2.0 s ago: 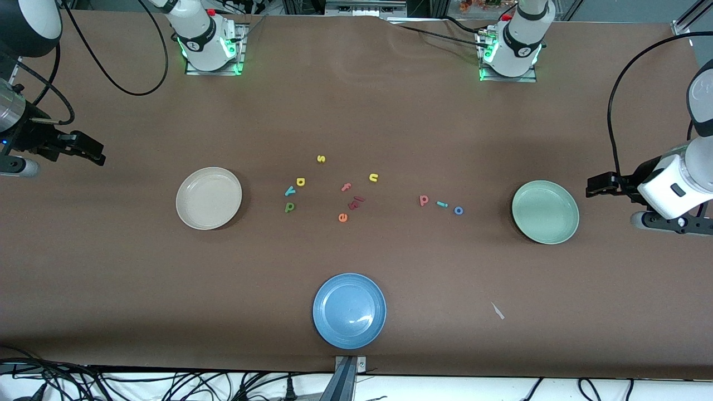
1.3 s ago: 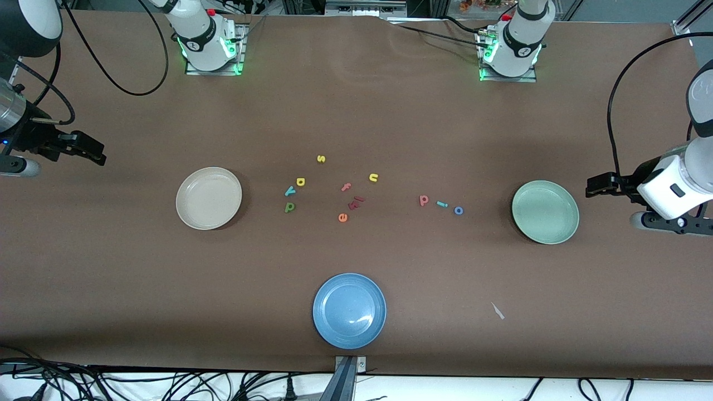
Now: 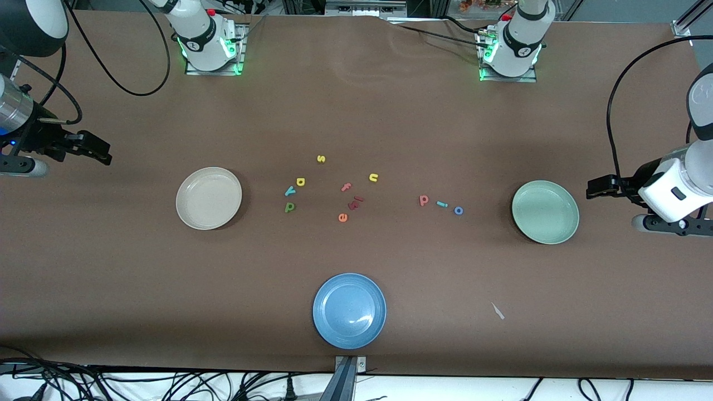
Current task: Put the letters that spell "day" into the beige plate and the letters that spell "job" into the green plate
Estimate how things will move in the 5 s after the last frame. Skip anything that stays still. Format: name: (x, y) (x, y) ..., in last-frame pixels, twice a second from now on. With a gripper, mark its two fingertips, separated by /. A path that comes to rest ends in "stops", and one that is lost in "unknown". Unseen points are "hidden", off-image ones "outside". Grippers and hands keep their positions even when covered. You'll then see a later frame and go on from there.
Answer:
robot's left gripper: (588, 194)/(630, 198) (587, 195)/(629, 198) (586, 197)/(627, 200) (589, 197)/(629, 200) (591, 197)/(632, 200) (590, 197)/(630, 200) (584, 200)/(623, 203) (584, 200)/(623, 203) (581, 200)/(620, 203) (540, 206)/(574, 208) (501, 221)/(532, 217)
robot's right gripper: (67, 159)/(108, 162) (70, 160)/(111, 163) (86, 167)/(127, 168) (94, 172)/(134, 173) (102, 176)/(141, 177) (107, 175)/(147, 175) (107, 174)/(146, 175) (122, 172)/(160, 176) (187, 177)/(220, 185) (245, 197)/(270, 207) (273, 201)/(291, 208)

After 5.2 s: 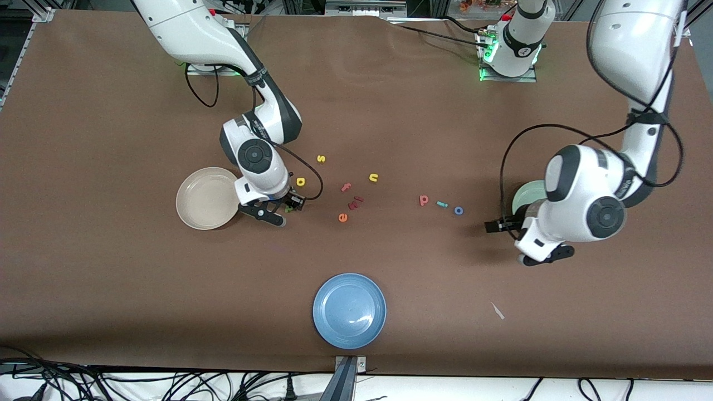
green letter d: (290, 207) (289, 208) (287, 209) hidden hidden hidden hidden (205, 190) stops
blue letter o: (458, 211) hidden hidden hidden hidden hidden hidden hidden hidden hidden (559, 217)
robot's left gripper: (488, 225)/(518, 219) (454, 227)/(477, 218) (450, 217)/(467, 208) (450, 213)/(461, 206) (454, 205)/(460, 201) (513, 196)/(520, 193) (565, 203)/(573, 200) (556, 214)/(570, 211) (521, 224)/(548, 214) (473, 226)/(490, 203) (443, 220)/(454, 194)
robot's right gripper: (277, 200)/(295, 208) (281, 202)/(297, 209) (284, 208)/(292, 211) (223, 199)/(232, 202) (200, 188)/(209, 190) (195, 184)/(217, 190) (220, 179)/(246, 193) (254, 181)/(276, 199) (264, 183)/(285, 201) stops

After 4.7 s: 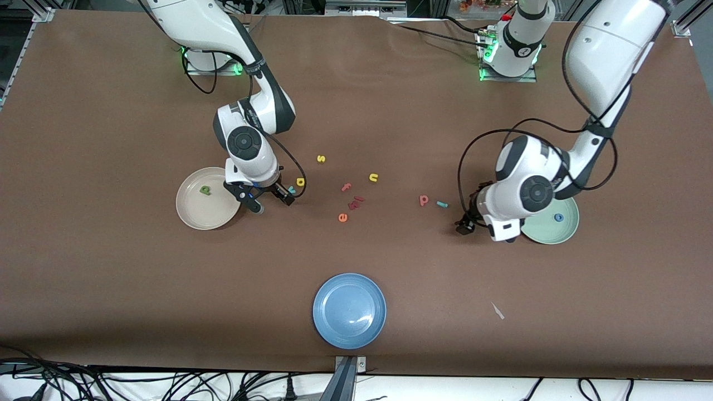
teal letter y: (290, 190) hidden hidden hidden hidden hidden hidden (223, 184) stops
yellow letter a: (301, 182) (301, 182) (301, 182) (301, 182) (301, 182) (301, 182) (301, 182) (301, 182) hidden hidden (285, 185)
teal letter j: (442, 204) (442, 204) hidden hidden hidden (551, 207) hidden (547, 207) stops
robot's left gripper: (456, 224)/(469, 198) (440, 218)/(448, 196) (436, 213)/(442, 198) (444, 205)/(445, 203) (512, 209)/(513, 207) (552, 208)/(553, 206) (535, 219)/(552, 204) (454, 215)/(475, 194) (416, 205)/(440, 191) (416, 203)/(434, 192) (419, 205)/(430, 198)
robot's right gripper: (265, 183)/(286, 201) (274, 185)/(292, 202) (283, 185)/(297, 198) (288, 190)/(293, 195) (241, 187)/(248, 191) (214, 183)/(221, 186) (211, 180)/(233, 190) (262, 172)/(283, 191) (289, 177)/(304, 194) (295, 176)/(308, 190) (296, 181)/(303, 187)

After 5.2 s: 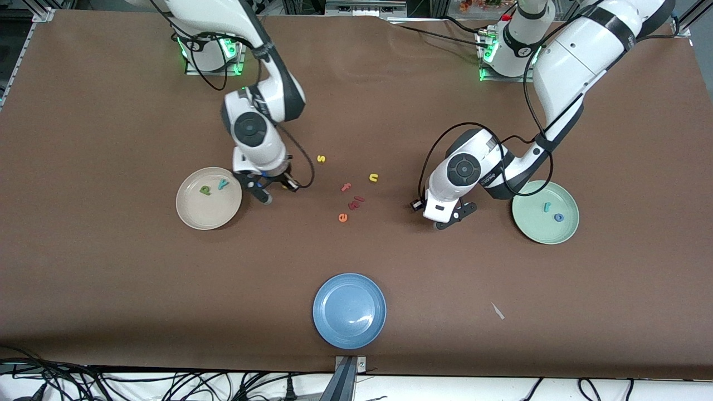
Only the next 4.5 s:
yellow letter a: (285, 185) hidden hidden (227, 197) stops
robot's left gripper: (420, 204)/(428, 200) (463, 220)/(469, 215) (534, 208)/(541, 205) (534, 212)/(548, 205) (561, 233)/(590, 218) (573, 220)/(608, 207) (572, 220)/(607, 207) (551, 219)/(586, 207) (564, 214)/(601, 202) (568, 211)/(606, 201)
robot's right gripper: (284, 181)/(291, 187) (224, 188)/(233, 193) (218, 192)/(231, 200) (203, 184)/(230, 200) (156, 165)/(191, 177) (129, 166)/(165, 171) (97, 176)/(135, 178) (60, 125)/(102, 129) (68, 137)/(109, 141) (66, 145)/(108, 148)

